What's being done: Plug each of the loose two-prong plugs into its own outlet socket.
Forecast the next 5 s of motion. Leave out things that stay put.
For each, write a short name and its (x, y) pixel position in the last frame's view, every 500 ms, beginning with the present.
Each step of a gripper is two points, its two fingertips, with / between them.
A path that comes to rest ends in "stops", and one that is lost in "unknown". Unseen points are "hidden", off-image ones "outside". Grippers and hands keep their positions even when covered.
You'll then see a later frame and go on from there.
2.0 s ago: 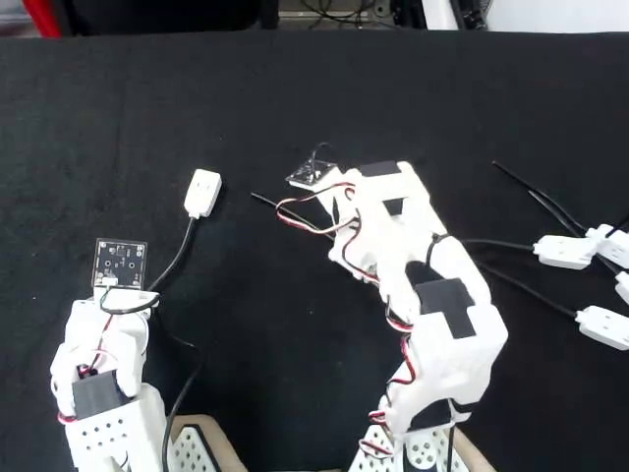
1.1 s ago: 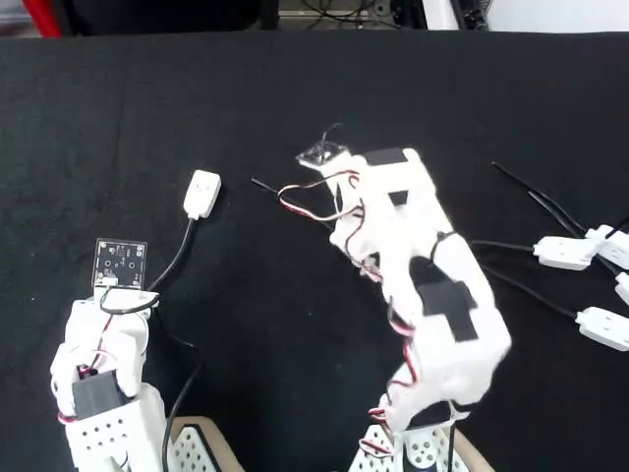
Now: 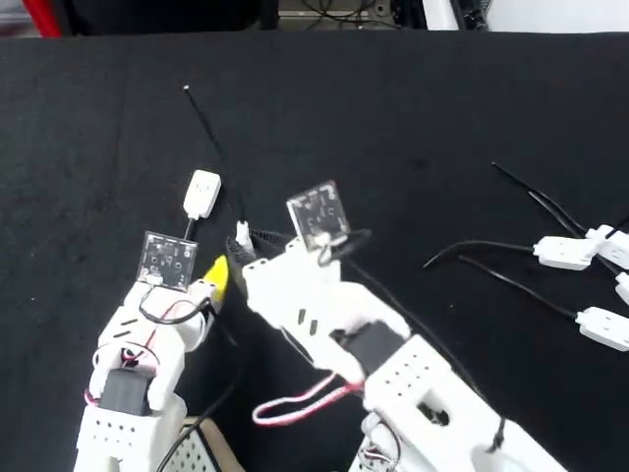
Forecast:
white two-prong plug with black cord: (244, 235) (250, 239) (252, 251) (257, 261) (311, 245) (383, 217) (387, 212) (391, 208) stops
white outlet socket with black cord: (202, 194) (202, 194) (202, 194) (202, 194) (202, 194) (202, 194) (202, 194) (202, 194) (202, 194) (198, 194) (189, 194)
left gripper: (181, 250)/(224, 256) (211, 246)/(240, 263) (204, 236)/(237, 246) (190, 228)/(229, 231) (161, 220)/(200, 219) (137, 209)/(178, 205) (159, 200)/(202, 200) (182, 190)/(227, 196) (184, 183)/(229, 189) (177, 185)/(216, 191) (172, 190)/(202, 195)
right gripper: (229, 238)/(250, 230) (233, 238)/(255, 231) (233, 247)/(250, 238) (237, 255)/(251, 246) (296, 244)/(311, 236) (376, 219)/(391, 215) (380, 215)/(395, 211) (384, 211)/(398, 207) stops

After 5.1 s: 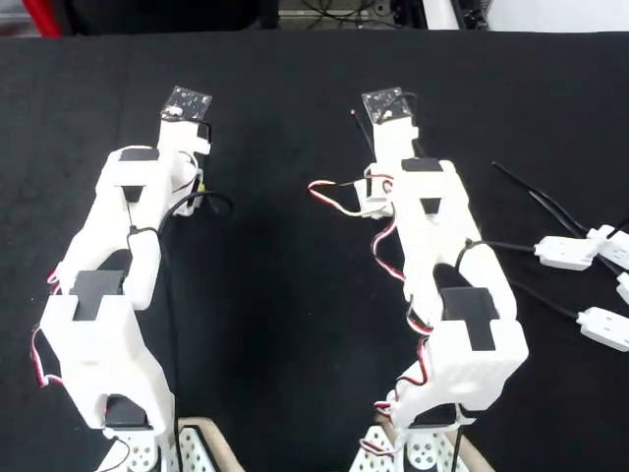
white two-prong plug with black cord: (392, 206) (395, 203) (396, 201) (397, 201) (397, 201) (372, 207) (304, 225) (251, 237) (238, 235) stops
white outlet socket with black cord: (189, 194) (213, 243) (232, 283) (238, 285) (235, 261) stops
left gripper: (172, 190)/(201, 195) (198, 235)/(227, 247) (223, 269)/(249, 288) (230, 270)/(254, 292) (217, 253)/(244, 274) (171, 253)/(209, 270) (107, 274)/(142, 280) (101, 296)/(114, 298) stops
right gripper: (385, 209)/(400, 206) (388, 206)/(402, 202) (390, 204)/(404, 200) (390, 204)/(405, 200) (390, 204)/(405, 200) (366, 211)/(380, 205) (299, 230)/(312, 222) (245, 243)/(258, 233) (232, 241)/(245, 232) stops

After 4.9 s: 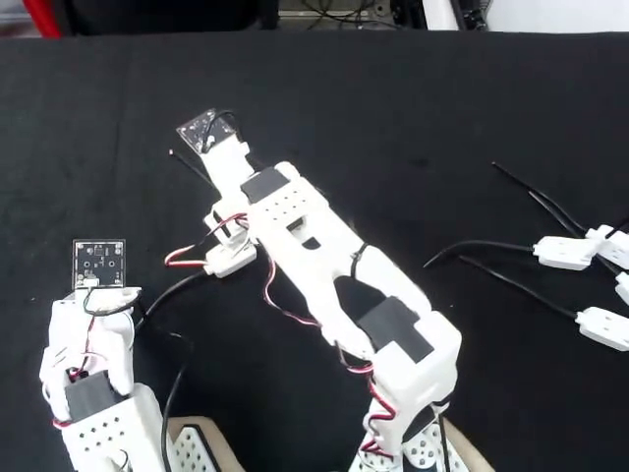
white two-prong plug with black cord: (239, 238) (244, 240) (316, 237) (384, 240) (435, 269) (487, 298) (498, 317) (496, 319) stops
white outlet socket with black cord: (231, 258) (233, 260) (302, 257) (368, 257) (427, 270) (485, 283) (503, 294) stops
white outlet socket with black cord: (564, 252) (564, 252) (564, 252) (565, 252) (572, 256) (578, 260) stops
left gripper: (98, 297)/(110, 298) (98, 297)/(110, 298) (98, 297)/(110, 298) (107, 297)/(119, 298) (151, 295)/(163, 298) (195, 293)/(207, 299) (166, 279)/(178, 282) (156, 278)/(168, 281) stops
right gripper: (233, 244)/(246, 235) (238, 246)/(251, 237) (310, 243)/(323, 234) (377, 245)/(393, 235) (424, 269)/(449, 257) (470, 293)/(506, 279) (424, 304)/(439, 295) (400, 311)/(411, 304) (379, 316)/(389, 307) stops

